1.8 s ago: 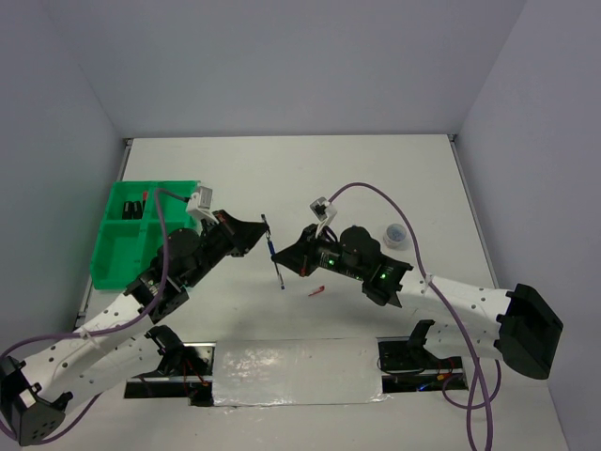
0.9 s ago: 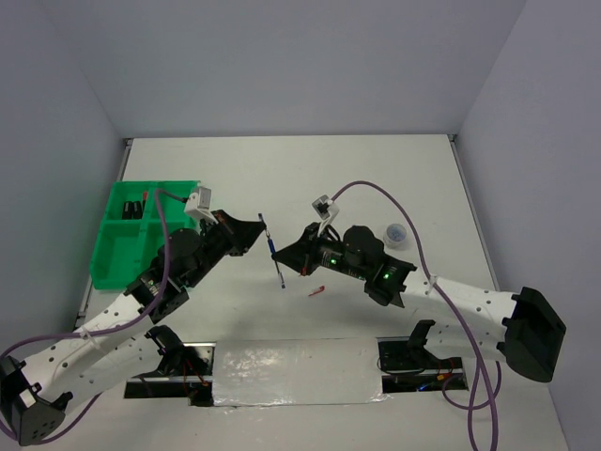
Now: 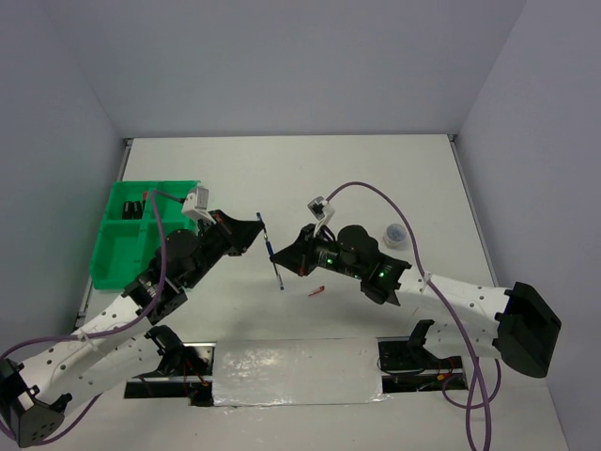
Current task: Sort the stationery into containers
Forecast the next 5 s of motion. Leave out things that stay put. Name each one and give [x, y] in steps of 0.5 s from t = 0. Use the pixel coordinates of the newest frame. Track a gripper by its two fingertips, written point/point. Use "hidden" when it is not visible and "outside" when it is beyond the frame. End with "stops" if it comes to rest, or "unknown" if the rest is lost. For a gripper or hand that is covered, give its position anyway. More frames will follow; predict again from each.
blue pen: [273, 261] [271, 257] [270, 253] [270, 250] [270, 248] [272, 242] [271, 233] stops
blue pen cap: [261, 223] [262, 223] [261, 225] [261, 225] [260, 224] [261, 221] [261, 211] stops
robot's left gripper: [261, 222]/[261, 222] [261, 223]/[262, 222] [261, 223]/[262, 223] [261, 226]/[261, 226] [261, 226]/[261, 226] [262, 224]/[262, 224] [257, 231]/[266, 231] [238, 216]/[264, 222] [249, 200]/[275, 204] [256, 199]/[271, 201] [266, 200]/[270, 201]
robot's right gripper: [272, 256]/[272, 256] [271, 251]/[271, 251] [269, 246]/[269, 246] [270, 243]/[270, 243] [269, 241]/[269, 241] [271, 236]/[271, 236] [268, 224]/[268, 224] [268, 221]/[268, 221] [267, 225]/[267, 225] stops

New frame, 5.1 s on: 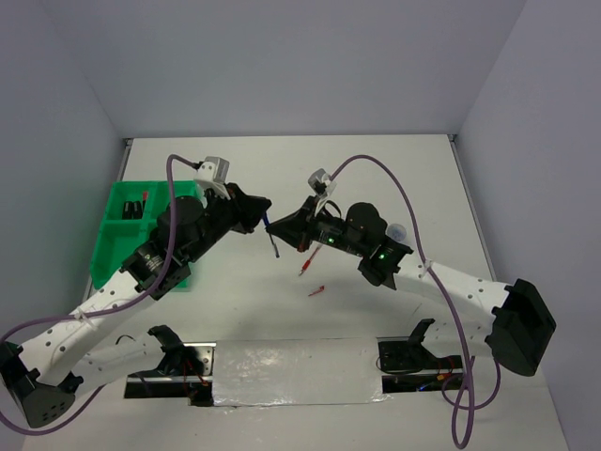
blue pen: [269, 230] [271, 225] [271, 220] [269, 217] [269, 216] [268, 217] [263, 217] [262, 215] [263, 213] [263, 217] [268, 259]
blue pen cap: [263, 208] [265, 202] [263, 198] [262, 195] [261, 195] [259, 195] [254, 195] [254, 191] [256, 188] [256, 192] [268, 238]
robot's left gripper: [266, 200]/[270, 201] [269, 196]/[272, 197] [267, 191]/[270, 192] [266, 187]/[269, 188] [266, 188]/[269, 189] [265, 188]/[268, 189] [257, 190]/[262, 191] [248, 189]/[272, 192] [253, 195]/[271, 200] [267, 198]/[271, 199] [279, 243]/[280, 248]
robot's right gripper: [268, 225]/[268, 225] [271, 220]/[271, 220] [269, 213]/[269, 213] [266, 210]/[266, 210] [267, 210]/[267, 210] [266, 209]/[266, 209] [260, 214]/[260, 214] [262, 209]/[262, 209] [263, 207]/[263, 207] [261, 214]/[262, 210] [298, 232]/[301, 206]

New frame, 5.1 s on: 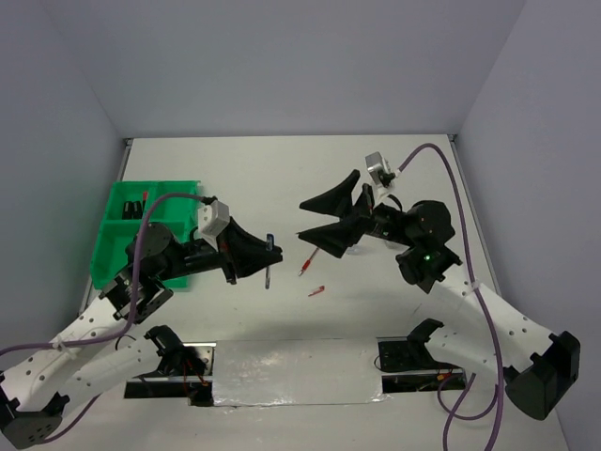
blue pen: [269, 264] [276, 276] [276, 266] [274, 247] [275, 239] [274, 234] [274, 234] [272, 237] [275, 258] [281, 272] [284, 262]
blue pen cap: [269, 243] [280, 257] [279, 246] [274, 224] [272, 215] [272, 209] [272, 208] [272, 213] [277, 237] [284, 254] [287, 243]
robot's left gripper: [282, 251]/[283, 255] [291, 267]/[291, 272] [291, 259]/[292, 263] [280, 227]/[282, 231] [286, 222]/[288, 226] [282, 214]/[290, 231] [288, 228]/[290, 233] [286, 232]/[287, 234] [291, 272]/[291, 275] [294, 270]/[294, 272] [297, 260]/[297, 262]
robot's right gripper: [299, 232]/[300, 204] [282, 256]/[278, 231] [279, 264]/[275, 232] [272, 264]/[274, 236] [268, 254]/[268, 253] [267, 249]/[267, 248] [267, 249]/[267, 248] [275, 276]/[272, 243] [281, 242]/[284, 205] [275, 243]/[273, 222] [274, 238]/[274, 235]

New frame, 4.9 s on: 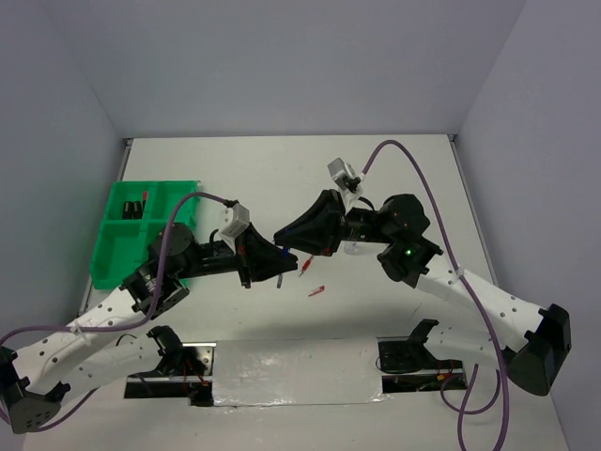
blue pen: [284, 262] [285, 260] [285, 259] [282, 259] [279, 256] [273, 243] [211, 205] [159, 184] [158, 188] [168, 192] [169, 191]
blue pen cap: [286, 243] [287, 241] [287, 241] [284, 240] [284, 235] [276, 222] [217, 186] hidden hidden hidden hidden
robot's left gripper: [297, 260]/[297, 262] [297, 259]/[298, 262] [297, 256]/[297, 258] [294, 256]/[295, 259] [292, 253]/[292, 256] [286, 240]/[287, 242] [194, 197]/[196, 197] [147, 182]/[149, 181] [160, 191]/[162, 190] [169, 191]/[171, 191] [169, 191]/[171, 191]
robot's right gripper: [274, 238]/[274, 235] [275, 235]/[275, 232] [275, 235]/[275, 232] [270, 236]/[270, 233] [269, 234]/[269, 231] [271, 233]/[276, 206] [329, 231]/[342, 195] [310, 245]/[327, 219] [305, 243]/[323, 223] stops

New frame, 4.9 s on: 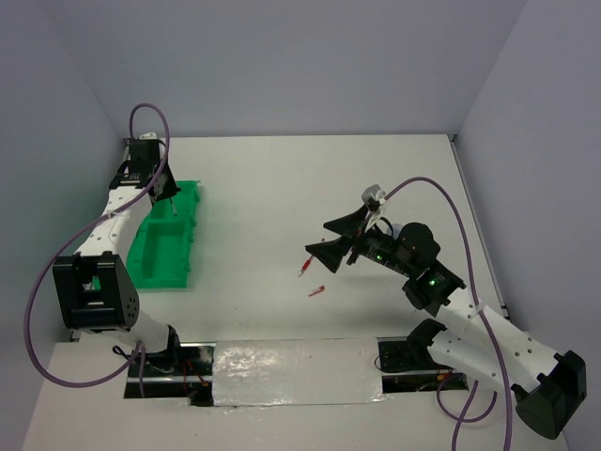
robot's left gripper: [169, 191]/[171, 191] [170, 191]/[173, 190] [171, 189]/[174, 189] [166, 175]/[168, 174] [171, 184]/[173, 183] [170, 186]/[172, 186] [170, 189]/[172, 189] [166, 194]/[174, 192] [158, 196]/[182, 190] [182, 161]/[215, 154] [168, 211]/[202, 202]

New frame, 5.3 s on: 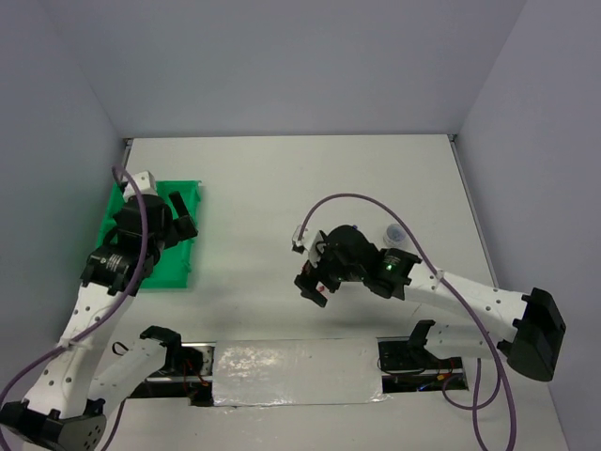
robot's left gripper: [155, 232]/[190, 219] [161, 243]/[196, 234] [165, 241]/[199, 234] [167, 240]/[201, 234] stops
robot's right gripper: [302, 293]/[315, 263] [315, 300]/[320, 268] [317, 298]/[319, 269] [318, 300]/[320, 273] [314, 289]/[315, 277] [313, 289]/[313, 283] [312, 297]/[315, 283] [316, 295]/[319, 282] [317, 288]/[318, 283] [316, 288]/[317, 284] [320, 281]/[322, 278]

